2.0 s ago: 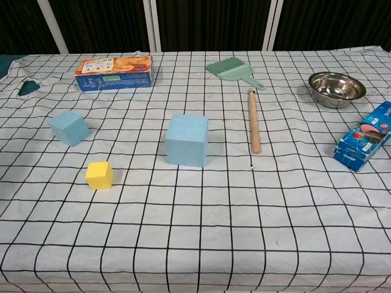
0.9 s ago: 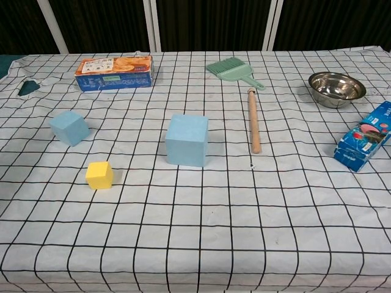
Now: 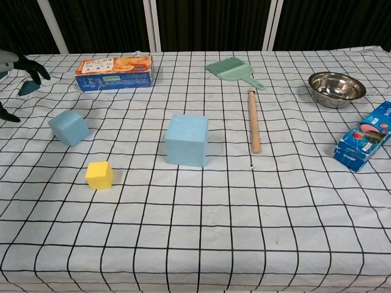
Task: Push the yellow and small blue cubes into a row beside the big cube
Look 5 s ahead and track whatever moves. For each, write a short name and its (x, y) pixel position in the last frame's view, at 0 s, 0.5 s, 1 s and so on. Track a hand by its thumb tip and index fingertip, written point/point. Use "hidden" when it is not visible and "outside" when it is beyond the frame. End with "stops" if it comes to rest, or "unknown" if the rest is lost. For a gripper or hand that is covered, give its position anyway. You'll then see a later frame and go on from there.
small blue cube: (70, 128) (70, 128) (74, 126) (75, 125) (76, 121) (89, 106) (100, 110) (128, 120) (141, 133) (148, 138) (154, 140)
five-fingered robot hand: (19, 120)/(40, 84) (54, 131)/(73, 105) (64, 135)/(77, 112) (62, 132)/(76, 111) (63, 128)/(76, 106) (77, 114)/(87, 90) (87, 118)/(93, 93) (115, 129)/(121, 104) (128, 143)/(130, 117) (136, 148)/(139, 122) (143, 150)/(145, 123)

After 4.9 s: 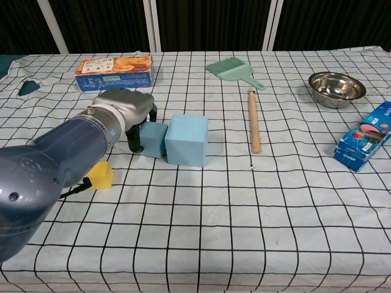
five-fingered robot hand: (141, 150)/(144, 123) (149, 151)/(150, 123) (150, 154)/(151, 125) (144, 153)/(146, 121) (133, 145)/(136, 108) (52, 137)/(69, 103) (47, 173)/(65, 145) (76, 185)/(92, 157) (93, 187)/(107, 161) (99, 182)/(111, 158) (96, 179)/(108, 157)

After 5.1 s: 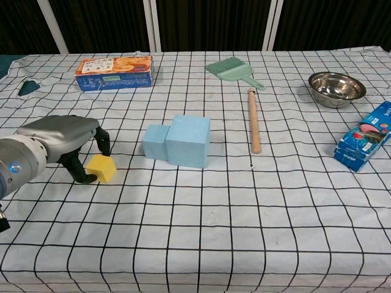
yellow cube: (101, 168) (101, 162) (107, 114) (119, 121) (128, 133) (135, 136) (139, 138) (141, 140) (142, 140) (141, 140) (139, 141)
five-fingered robot hand: (95, 178)/(106, 156) (97, 171)/(106, 150) (105, 123)/(111, 102) (116, 129)/(122, 109) (125, 141)/(129, 122) (133, 144)/(136, 125) (138, 146)/(140, 126) (141, 148)/(142, 129) (141, 147)/(143, 128) (139, 148)/(142, 128) (137, 149)/(141, 129)

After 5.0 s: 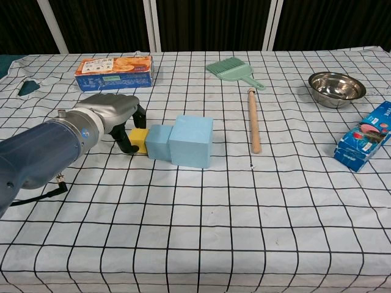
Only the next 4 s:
five-fingered robot hand: (137, 149)/(141, 129) (139, 150)/(142, 130) (139, 154)/(141, 129) (121, 153)/(125, 122) (90, 150)/(99, 119) (104, 167)/(114, 136) (118, 171)/(127, 139) (111, 163)/(120, 130) (48, 125)/(66, 77)

